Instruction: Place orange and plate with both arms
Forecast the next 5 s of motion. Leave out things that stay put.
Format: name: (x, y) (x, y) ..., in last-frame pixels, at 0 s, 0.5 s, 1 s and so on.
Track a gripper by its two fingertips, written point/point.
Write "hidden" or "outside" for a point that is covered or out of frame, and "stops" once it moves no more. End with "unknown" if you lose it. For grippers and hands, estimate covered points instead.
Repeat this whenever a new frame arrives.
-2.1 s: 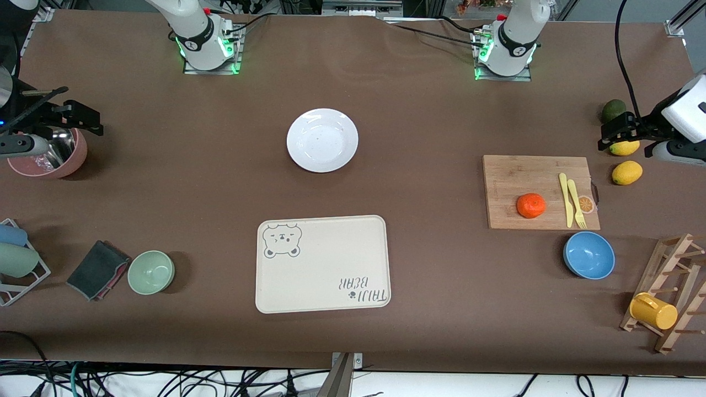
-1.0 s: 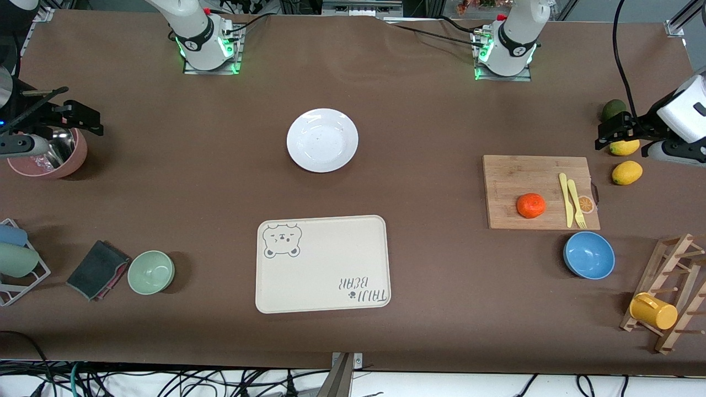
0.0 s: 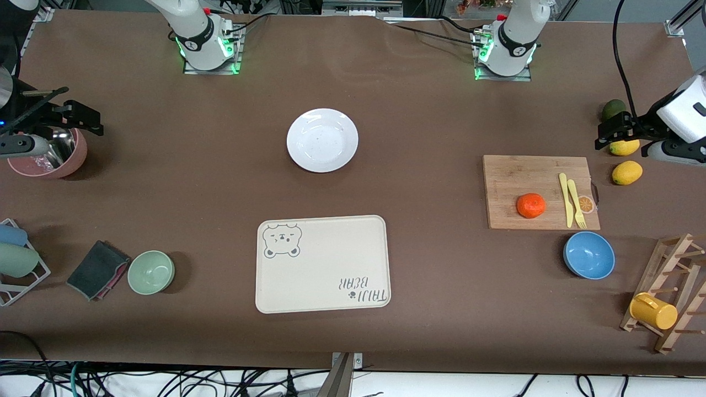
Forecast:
robot's left gripper: (598, 145)/(641, 152) (597, 145)/(640, 152) (597, 145)/(640, 152) (597, 145)/(640, 152) (594, 146)/(636, 153) (577, 161)/(614, 167) (554, 183)/(587, 187) (534, 196)/(565, 200) (521, 198)/(550, 200) (514, 199)/(542, 202) (515, 202)/(536, 204)

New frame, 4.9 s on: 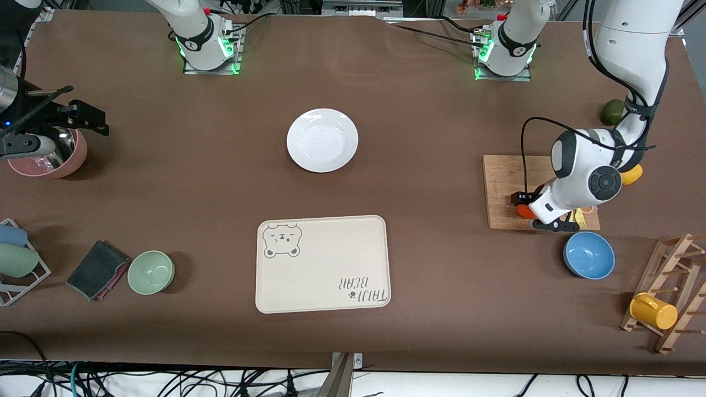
orange: (531, 206) (527, 211) (463, 207) hidden hidden (328, 139) stops
robot's left gripper: (515, 202)/(536, 204) (515, 206)/(535, 208) (454, 206)/(475, 204) (378, 181)/(398, 174) (329, 146)/(347, 138) (317, 136)/(334, 128) (310, 144)/(335, 132) (341, 155)/(369, 142) (421, 193)/(452, 181) (507, 212)/(537, 203) (549, 207)/(582, 205)
robot's right gripper: (60, 136)/(105, 131) (59, 136)/(104, 131) (59, 136)/(104, 132) (59, 136)/(104, 132) (59, 136)/(104, 132) (59, 136)/(104, 132) (59, 136)/(104, 131) (59, 136)/(104, 132) (55, 136)/(100, 132) (36, 134)/(80, 133) (46, 140)/(87, 139)

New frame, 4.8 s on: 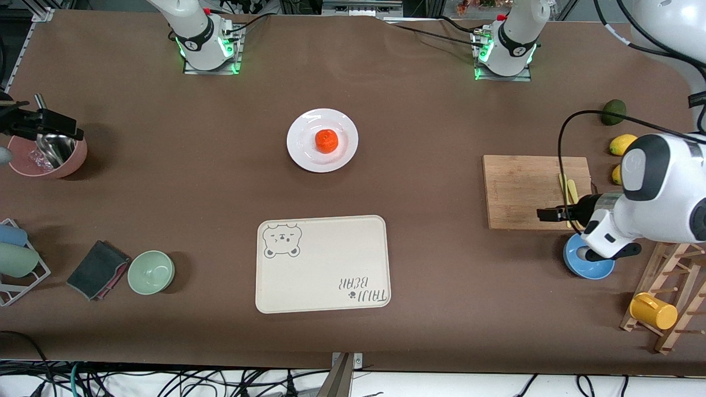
robot's left gripper: (539, 212)/(571, 207) (563, 204)/(598, 203) (599, 169)/(641, 171) (599, 156)/(642, 160) (592, 159)/(634, 163) stops
robot's right gripper: (38, 136)/(80, 136) (56, 140)/(97, 136) (120, 148)/(155, 139) (184, 166)/(208, 158) (243, 164)/(261, 155) (272, 157)/(287, 148) (280, 162)/(294, 153) (289, 160)/(303, 151) (291, 155)/(302, 147) (293, 151)/(301, 146) (294, 147)/(300, 143)

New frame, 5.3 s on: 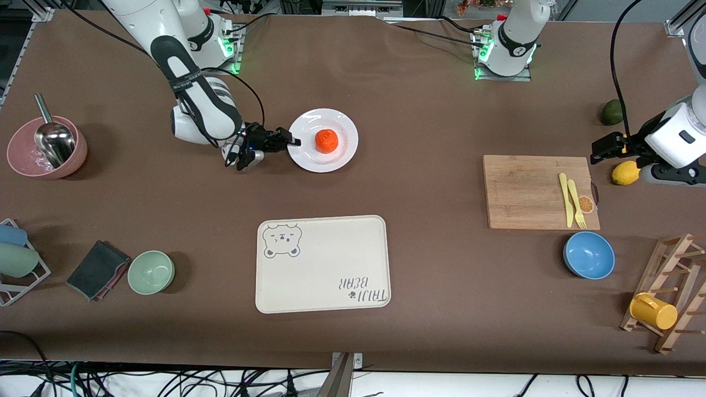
orange: (327, 141) (327, 141) (328, 141) (329, 142) (331, 149) (332, 179) (328, 232) (330, 257) (335, 262) stops
white plate: (322, 140) (323, 140) (324, 140) (325, 141) (327, 147) (327, 175) (323, 225) (325, 247) (330, 250) stops
robot's right gripper: (295, 146)/(301, 142) (297, 145)/(301, 142) (297, 144)/(299, 142) (299, 143)/(300, 142) (302, 145)/(302, 144) (301, 169)/(302, 168) (298, 219)/(299, 219) (296, 245)/(296, 245) (306, 243)/(307, 244) (300, 245)/(302, 245) (291, 244)/(301, 244)

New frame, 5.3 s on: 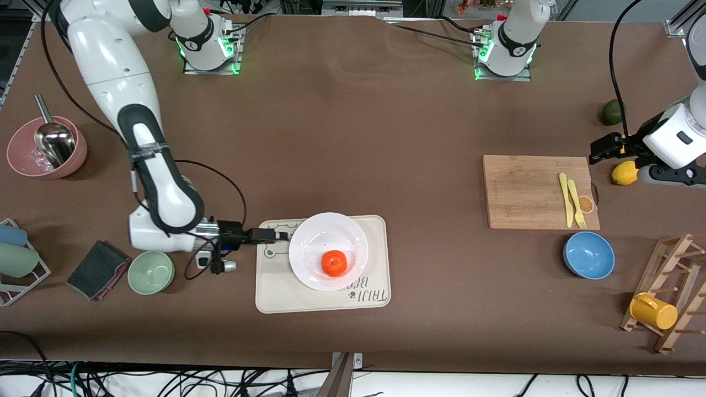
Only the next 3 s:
robot's right gripper: (274, 239)/(286, 236) (212, 225)/(230, 215) (124, 193)/(156, 180) (77, 154)/(119, 146) (70, 146)/(113, 139) (71, 143)/(113, 137) (65, 136)/(108, 131)

